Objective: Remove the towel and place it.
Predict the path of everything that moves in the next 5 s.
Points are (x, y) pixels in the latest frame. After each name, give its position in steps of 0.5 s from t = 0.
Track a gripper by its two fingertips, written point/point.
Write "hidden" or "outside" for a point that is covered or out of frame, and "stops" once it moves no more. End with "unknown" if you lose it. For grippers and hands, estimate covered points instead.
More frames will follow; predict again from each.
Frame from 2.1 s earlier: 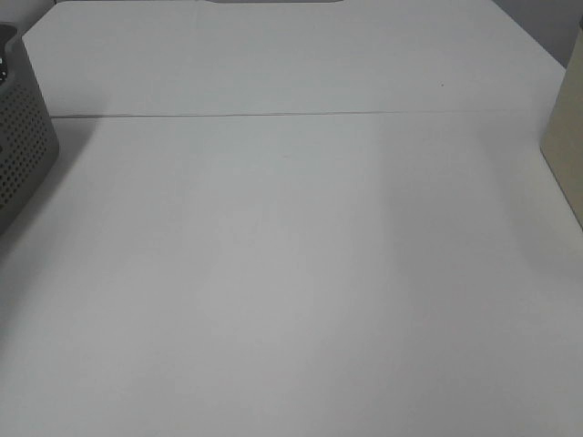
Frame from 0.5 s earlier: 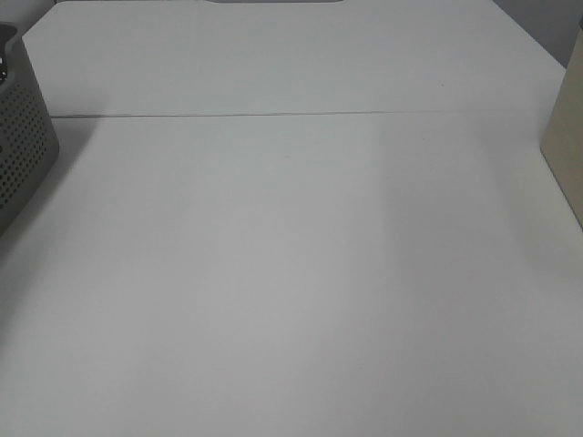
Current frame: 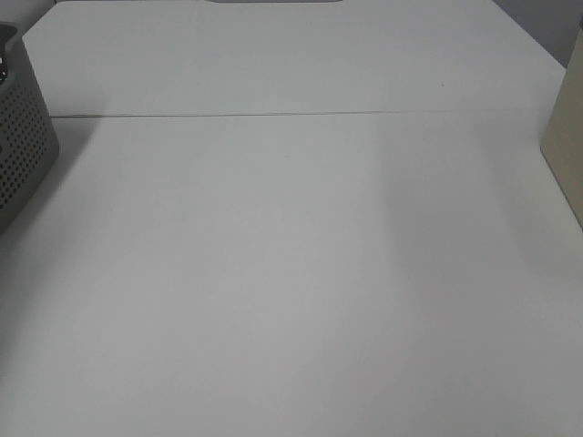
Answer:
dark grey towel: hidden hidden hidden (89, 46) (126, 56) (163, 67) (180, 70) (193, 73) (201, 77) (206, 78) (222, 74)
right gripper: outside outside outside outside outside (392, 67)/(388, 96) (318, 104)/(317, 128) (272, 130)/(274, 150) (290, 126)/(291, 145) (299, 117)/(301, 133) outside

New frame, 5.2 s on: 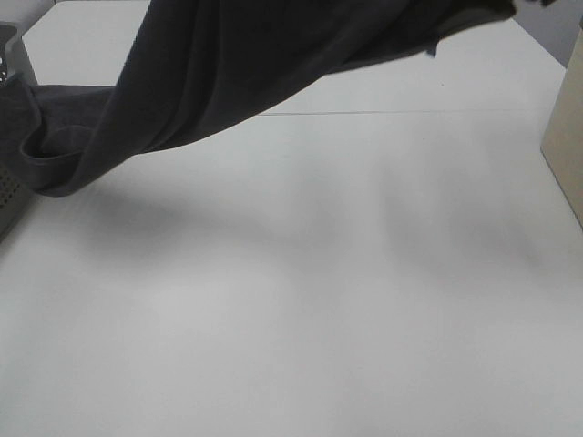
dark grey towel: (228, 73) (260, 99) (278, 81) (301, 69) (286, 75) (270, 80) (259, 71) (262, 69) (262, 73) (258, 77) (234, 75)

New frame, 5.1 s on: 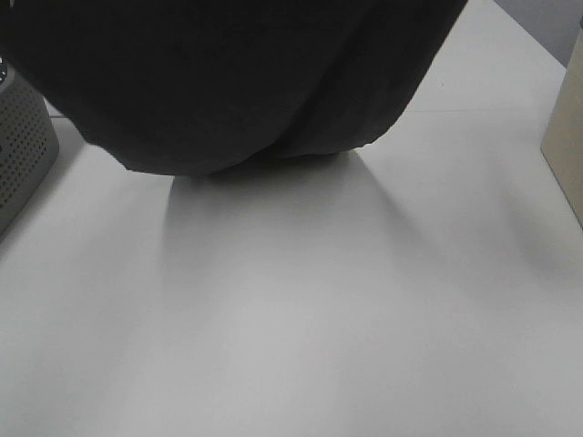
dark grey towel: (226, 75) (240, 142) (257, 213) (269, 269) (277, 315) (275, 318) (275, 317) (266, 315) stops
left gripper: outside outside outside outside outside outside outside outside outside (151, 398)/(123, 403) (131, 276)/(91, 275)
right gripper: outside (455, 73)/(466, 96) (508, 172)/(519, 197) (517, 295)/(527, 319) (519, 402)/(528, 426) outside outside outside outside (462, 346)/(521, 354) (455, 223)/(505, 239)

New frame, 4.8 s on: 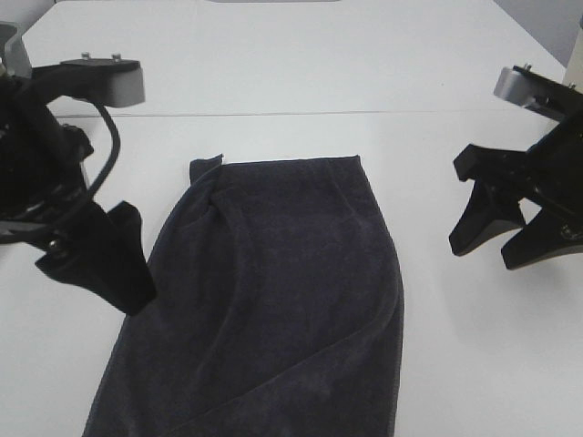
dark grey towel: (264, 314) (264, 314) (264, 314) (264, 314) (264, 314) (264, 314) (264, 314) (265, 314) (265, 313) (265, 307) (264, 299)
left gripper: (146, 302)/(123, 305) (109, 235)/(43, 230) (140, 202)/(75, 203) (188, 178)/(134, 189) (220, 161)/(174, 179) (222, 158)/(178, 177) (225, 160)/(184, 177) (234, 166)/(209, 179) (243, 172)/(234, 180) (237, 151)/(229, 157) (228, 126)/(220, 131)
right gripper: (455, 249)/(508, 264) (455, 183)/(499, 202) (434, 157)/(470, 175) (409, 140)/(435, 158) (391, 137)/(411, 154) (385, 154)/(405, 169) (373, 153)/(392, 166) (359, 161)/(371, 171) (345, 169)/(350, 175) (349, 150)/(353, 156) (356, 126)/(360, 133)

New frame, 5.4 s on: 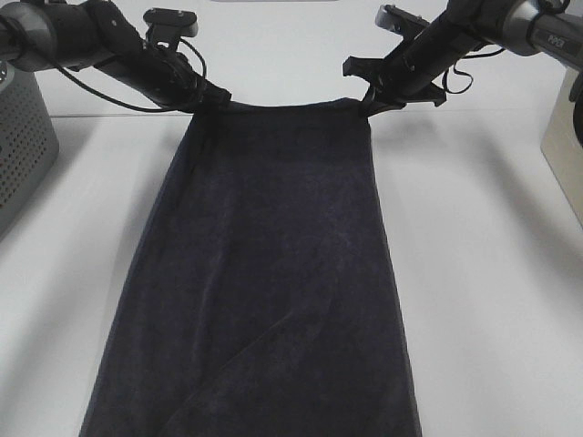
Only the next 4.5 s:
left gripper: (221, 106)/(213, 110) (221, 84)/(213, 91) (221, 86)/(210, 94) (220, 98)/(210, 106) (222, 100)/(215, 109) (222, 104)/(215, 112) (223, 102)/(215, 111) (227, 79)/(206, 91) (233, 104)/(210, 115) (232, 106)/(211, 117)
right gripper: (362, 107)/(366, 115) (363, 82)/(368, 89) (363, 98)/(368, 106) (363, 93)/(369, 102) (364, 86)/(372, 96) (363, 98)/(370, 108) (353, 105)/(390, 111) (358, 93)/(398, 96) (360, 104)/(400, 108) (361, 109)/(401, 114)

